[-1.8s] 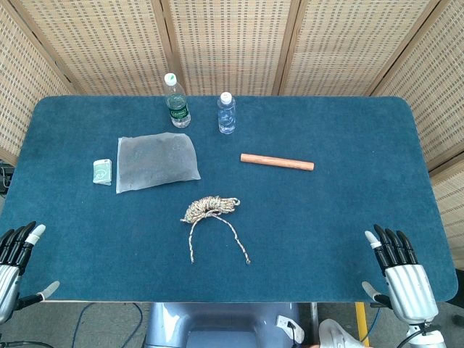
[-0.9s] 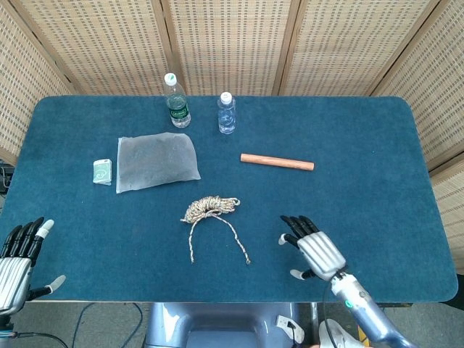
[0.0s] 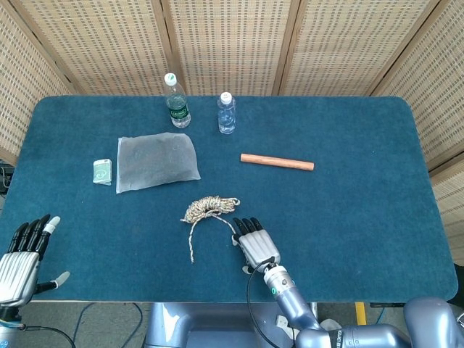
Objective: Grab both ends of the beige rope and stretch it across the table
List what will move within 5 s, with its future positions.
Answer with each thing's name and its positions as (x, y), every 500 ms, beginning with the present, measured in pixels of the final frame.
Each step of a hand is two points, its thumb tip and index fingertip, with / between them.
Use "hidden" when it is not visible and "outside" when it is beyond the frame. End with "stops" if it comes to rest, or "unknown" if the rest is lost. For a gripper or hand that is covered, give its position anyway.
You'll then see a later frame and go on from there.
left robot hand: (68, 273)/(58, 218) (70, 273)/(60, 218) (71, 273)/(62, 218) (71, 274)/(63, 219) (72, 274)/(64, 219) (73, 274)/(67, 220) (82, 270)/(81, 219) (132, 252)/(140, 224) (181, 249)/(189, 243) (192, 259)/(199, 254) (197, 258)/(202, 255)
right robot hand: (244, 268)/(235, 244) (246, 260)/(238, 236) (254, 246)/(248, 226) (254, 242)/(249, 229) (252, 240)/(249, 232) (251, 239)/(249, 232) (253, 237)/(250, 231) (254, 236)/(252, 231) (255, 236)/(253, 230) stops

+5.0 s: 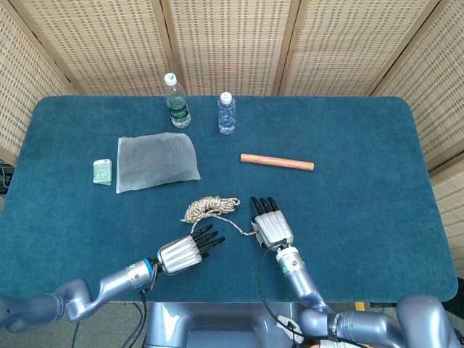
beige rope: (213, 215) (214, 215) (214, 214) (213, 213) (210, 212) (207, 213) (201, 212) (193, 213) stops
left robot hand: (197, 258)/(202, 255) (199, 259)/(203, 257) (198, 258)/(202, 256) (191, 251)/(195, 249) (170, 235)/(174, 232) (137, 217)/(141, 213) (110, 207)/(113, 203) (91, 205)/(93, 200) (87, 206)/(90, 201) (87, 207)/(89, 202) (71, 214)/(68, 189)
right robot hand: (257, 234)/(254, 228) (257, 234)/(255, 228) (257, 233)/(255, 227) (258, 232)/(255, 226) (261, 228)/(259, 223) (269, 220)/(267, 215) (282, 210)/(280, 205) (295, 203)/(293, 198) (301, 202)/(299, 197) (305, 206)/(303, 200) (314, 213)/(310, 190)

